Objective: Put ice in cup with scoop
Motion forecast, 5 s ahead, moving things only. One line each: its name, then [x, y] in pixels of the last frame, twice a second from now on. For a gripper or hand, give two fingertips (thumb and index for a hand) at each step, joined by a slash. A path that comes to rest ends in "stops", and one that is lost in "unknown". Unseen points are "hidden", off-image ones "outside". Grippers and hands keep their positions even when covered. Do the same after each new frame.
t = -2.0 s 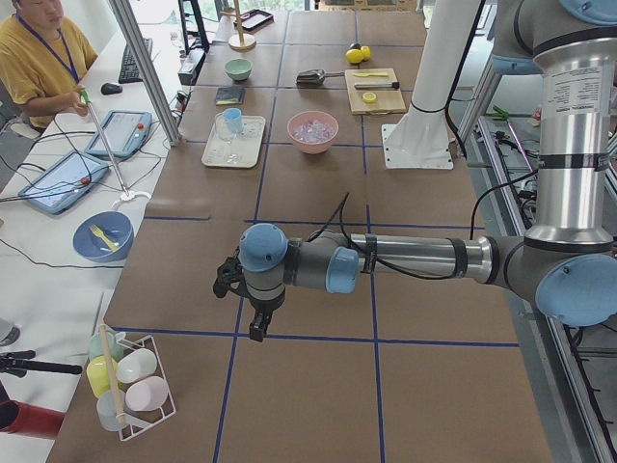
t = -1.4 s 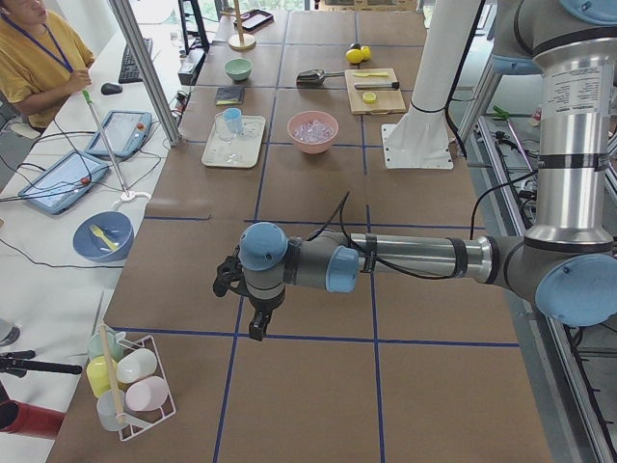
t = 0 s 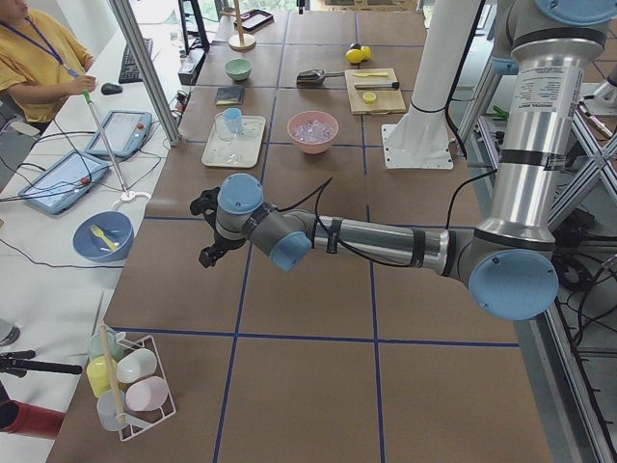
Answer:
hand on the right: [89, 64]/[91, 69] [78, 52]/[83, 58] [65, 35]/[68, 39] [52, 16]/[46, 13] [52, 15]/[47, 11] [52, 14]/[47, 9] stops
robot's left gripper: [212, 263]/[239, 244] [242, 214]/[268, 204] [278, 173]/[302, 170] [301, 156]/[323, 156] stops
robot's right gripper: [305, 12]/[303, 4] [302, 24]/[298, 17] [302, 26]/[298, 18] [302, 26]/[299, 18] [303, 27]/[300, 20] [307, 32]/[304, 25] [317, 49]/[317, 40] [332, 65]/[333, 56] [338, 77]/[339, 68] [339, 80]/[340, 72] [340, 79]/[340, 74]

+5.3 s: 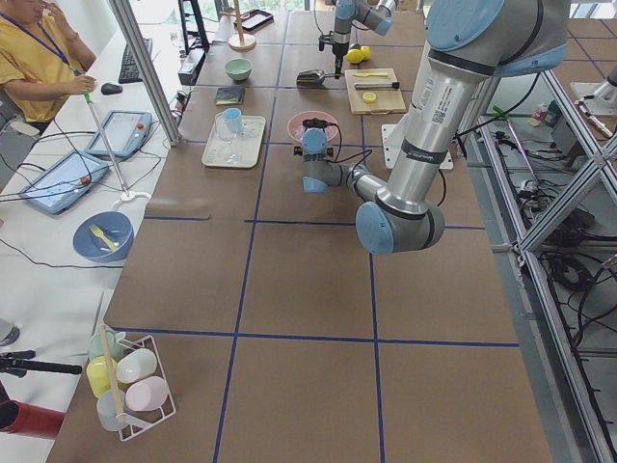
metal scoop: [314, 76] [312, 76] [309, 73] [308, 71] [311, 71] [314, 75] [318, 83] [321, 93] [323, 99] [324, 104] [323, 110]
hand on the right: [49, 11]/[44, 6] [49, 11]/[44, 6] [49, 11]/[44, 6] [49, 11]/[44, 6] [49, 11]/[44, 6] [49, 11]/[44, 6] [49, 10]/[44, 5] [52, 10]/[48, 5] [92, 15]/[94, 10] [132, 20]/[139, 16] [150, 18]/[159, 14]
robot's right gripper: [340, 78]/[340, 75] [338, 77]/[338, 74] [335, 73]/[335, 70] [330, 64]/[327, 62] [331, 61]/[328, 59] [335, 60]/[331, 59] [338, 61]/[334, 59] [342, 69]/[338, 66] [347, 73]/[342, 71] [347, 77]/[342, 74] [345, 82]/[341, 80]

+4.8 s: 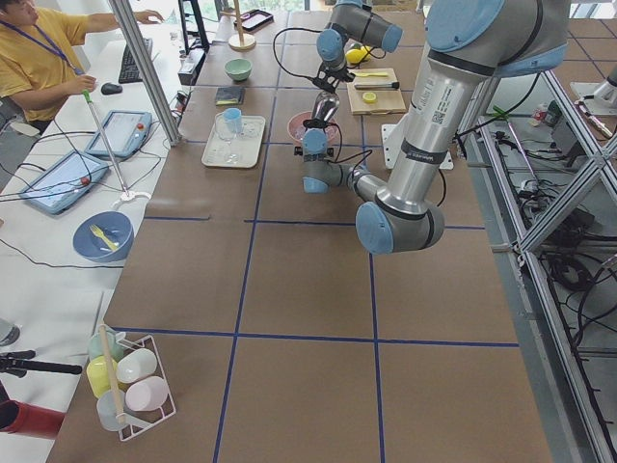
metal scoop: [325, 107] [322, 113] [318, 118] [316, 120] [313, 123] [313, 121] [314, 115] [302, 102] [290, 88] [272, 84] [250, 85]
hand on the left: [93, 78]/[95, 84] [93, 78]/[95, 84] [88, 71]/[90, 76] [72, 43]/[74, 44] [55, 15]/[58, 11] [49, 5]/[53, 1] [48, 3]/[52, 0] [56, 7]/[61, 4] [64, 11]/[70, 9] [72, 16]/[78, 16] [80, 21]/[87, 23]
hand on the right: [152, 22]/[163, 18] [147, 14]/[156, 9] [138, 11]/[145, 6] [121, 22]/[127, 16] [103, 33]/[108, 27] [98, 39]/[103, 33] [99, 43]/[103, 36] [98, 43]/[102, 37] [96, 43]/[101, 37] stops
robot's right gripper: [347, 79]/[342, 77] [343, 86]/[338, 84] [338, 93]/[334, 91] [334, 101]/[330, 98] [332, 106]/[328, 103] [332, 106]/[328, 103] [333, 104]/[330, 101] [330, 95]/[326, 93] [319, 80]/[316, 77] [295, 66]/[292, 63] [274, 67]/[270, 64]

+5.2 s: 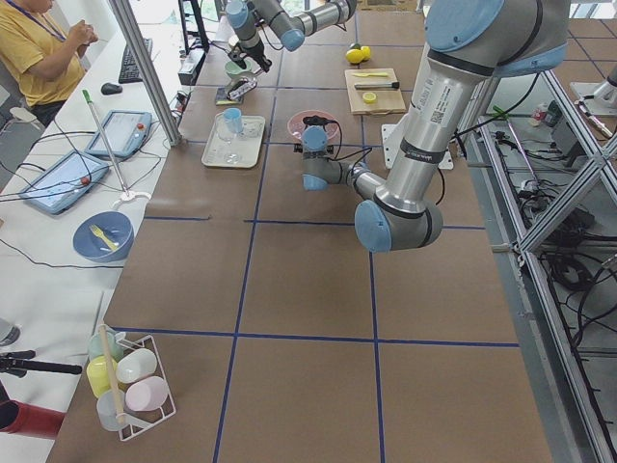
metal scoop: [242, 86] [245, 82] [247, 78] [249, 76] [250, 74] [250, 74] [248, 67] [255, 61] [275, 56] [295, 50] [304, 57]
hand on the left: [83, 23]/[90, 26] [86, 25]/[92, 29] [89, 27]/[95, 31] [89, 27]/[95, 32] [89, 28]/[96, 32] [90, 29]/[97, 33] [91, 32]/[98, 35] [92, 33]/[99, 36] [92, 31]/[98, 34] [91, 28]/[97, 32] [84, 24]/[91, 27]
hand on the right: [93, 39]/[96, 36] [90, 34]/[90, 30] [88, 30]/[86, 25] [88, 31]/[89, 26] stops
robot's right gripper: [271, 69]/[268, 66] [272, 64]/[269, 61] [274, 55]/[271, 52] [276, 51]/[272, 48] [275, 50]/[272, 48] [275, 50]/[272, 48] [275, 48]/[272, 46] [283, 38]/[280, 36] [312, 36]/[311, 33] [328, 45]/[328, 42] [334, 64]/[334, 61]

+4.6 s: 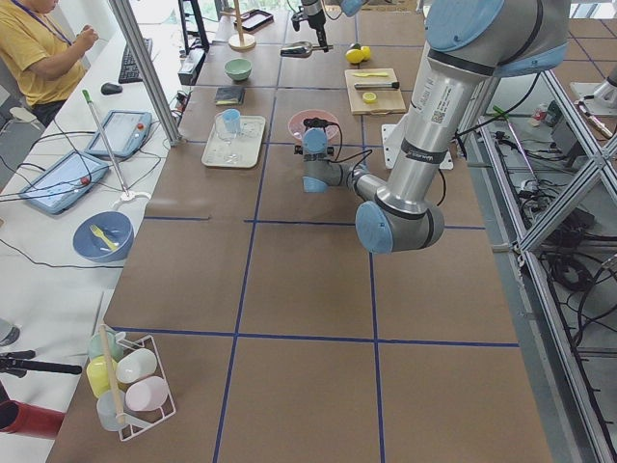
metal scoop: [300, 49] [306, 60] [311, 70] [312, 72] stops
hand on the left: [91, 28]/[96, 32] [83, 23]/[89, 26] [74, 18]/[82, 20] [82, 22]/[89, 26] [88, 25]/[94, 30] [88, 24]/[94, 29] [88, 24]/[94, 28] [89, 24]/[95, 29] [90, 25]/[96, 29] stops
hand on the right: [89, 31]/[89, 26] [90, 33]/[92, 30] [91, 35]/[96, 35] stops
robot's left gripper: [303, 152]/[324, 153] [303, 152]/[324, 153] [303, 152]/[324, 153] [303, 152]/[325, 153] [303, 152]/[325, 153] [303, 152]/[324, 153] [303, 152]/[324, 153] [303, 151]/[324, 153] [302, 151]/[324, 153] [295, 150]/[317, 152] [271, 156]/[294, 156]
robot's right gripper: [330, 50]/[330, 47] [335, 66]/[335, 64] [339, 72]/[339, 70] [340, 74]/[340, 71] [340, 77]/[340, 74] [340, 80]/[341, 77] [335, 78]/[337, 68] [318, 58]/[318, 47] [310, 27]/[307, 18] [323, 4]/outside [326, 0]/outside

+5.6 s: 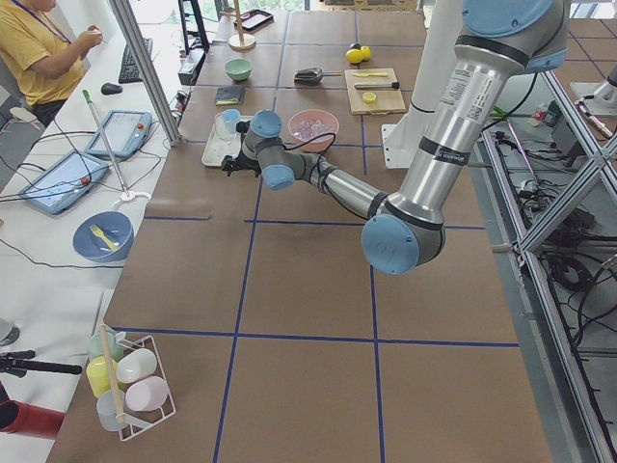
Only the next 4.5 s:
robot's left gripper: [230, 173]/[255, 174] [193, 203]/[222, 196] [186, 268]/[213, 248] [243, 347]/[255, 310] [267, 368]/[273, 329] [263, 359]/[270, 321] [263, 359]/[270, 320] [264, 359]/[271, 321] [266, 357]/[273, 320] [266, 354]/[274, 318]

